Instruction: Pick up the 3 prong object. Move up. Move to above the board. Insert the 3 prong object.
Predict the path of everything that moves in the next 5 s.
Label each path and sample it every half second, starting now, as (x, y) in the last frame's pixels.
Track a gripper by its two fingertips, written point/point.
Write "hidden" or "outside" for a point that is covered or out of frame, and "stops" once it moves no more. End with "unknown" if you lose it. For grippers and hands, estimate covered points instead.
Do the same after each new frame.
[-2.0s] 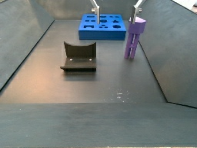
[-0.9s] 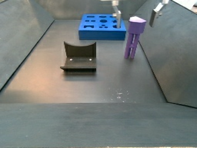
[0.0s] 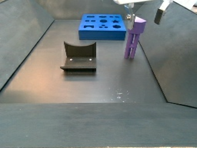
purple three-prong object: (134, 36) (134, 36) (135, 36) (136, 35) (137, 34) (137, 34) (137, 31) (137, 21) (137, 12) (134, 5) (129, 2)
gripper: (132, 28)/(155, 23) (134, 31)/(153, 24) (133, 28)/(148, 22) (130, 30)/(144, 24) (134, 29)/(141, 26) (134, 28)/(140, 26) (134, 26)/(140, 24) (137, 14)/(143, 12) outside outside outside

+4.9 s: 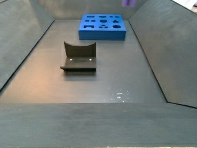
purple three-prong object: (129, 2) hidden hidden hidden hidden (107, 1) (106, 2) (106, 3) (105, 5) (105, 7) (106, 9)

